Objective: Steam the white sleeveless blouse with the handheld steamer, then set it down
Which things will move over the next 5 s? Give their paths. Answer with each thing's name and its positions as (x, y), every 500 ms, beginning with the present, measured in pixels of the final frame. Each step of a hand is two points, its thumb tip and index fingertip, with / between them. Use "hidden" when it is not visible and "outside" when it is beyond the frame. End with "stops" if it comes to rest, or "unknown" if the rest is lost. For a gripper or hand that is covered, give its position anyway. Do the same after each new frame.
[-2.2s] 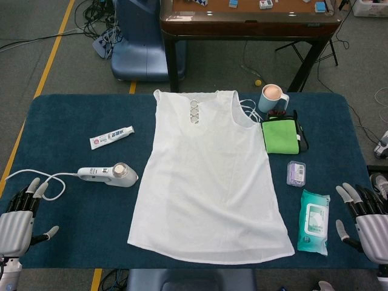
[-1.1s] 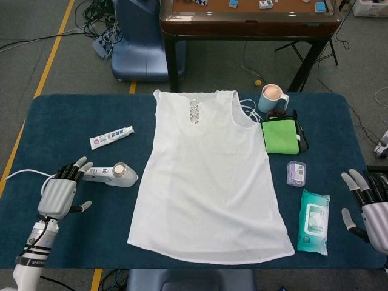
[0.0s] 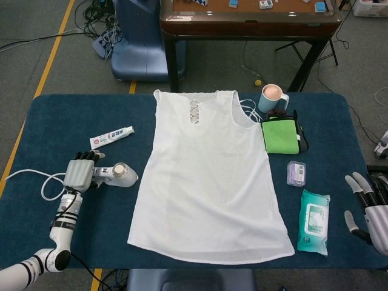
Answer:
white handheld steamer: (111, 175) (111, 175) (114, 174) (119, 170) (123, 167) (135, 177) (144, 186) (154, 195) (158, 197) (152, 190) (139, 177)
left robot hand: (101, 181)/(105, 155) (98, 178)/(101, 161) (103, 177)/(106, 162) (109, 174)/(112, 160) (111, 173)/(113, 158) (121, 180)/(125, 164) (131, 187)/(135, 172) (141, 194)/(147, 179) (146, 196)/(152, 181) (141, 189)/(147, 175) (128, 178)/(134, 164)
right robot hand: (347, 212)/(346, 176) (350, 213)/(350, 178) (348, 212)/(348, 177) (340, 214)/(338, 180) (305, 219)/(295, 189) (264, 222)/(247, 202) (245, 227)/(228, 210) (243, 231)/(229, 213) stops

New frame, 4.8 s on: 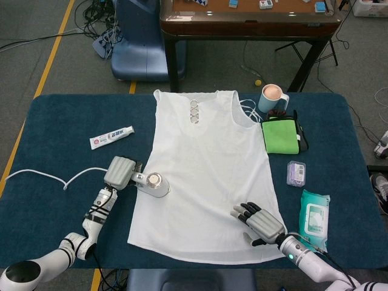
white handheld steamer: (145, 182) (139, 176) (159, 186) (174, 193) (171, 186) (160, 173) (144, 164) (142, 169) (158, 190) (163, 198) (164, 206)
left robot hand: (134, 182)/(140, 168) (128, 176)/(134, 162) (147, 186)/(154, 170) (164, 192)/(171, 177) (161, 185)/(168, 170) (150, 174)/(156, 158) (134, 165)/(139, 150) (132, 170)/(138, 154) (147, 189)/(154, 174) (153, 197)/(160, 182) (153, 205)/(161, 190)

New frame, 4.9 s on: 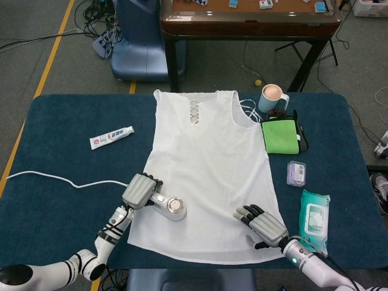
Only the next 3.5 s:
white handheld steamer: (164, 204) (164, 213) (157, 198) (146, 186) (130, 176) (113, 172) (109, 174) (109, 175)
left robot hand: (153, 203)/(161, 189) (153, 212)/(161, 197) (146, 197)/(153, 183) (136, 186)/(143, 172) (120, 177)/(125, 162) (103, 175)/(107, 159) (99, 178)/(105, 148) (102, 181)/(103, 145)
right robot hand: (247, 235)/(233, 215) (246, 236)/(233, 215) (247, 235)/(234, 214) (247, 234)/(234, 213) (248, 232)/(234, 210) (255, 221)/(242, 197) (262, 215)/(249, 189) (271, 209)/(258, 182)

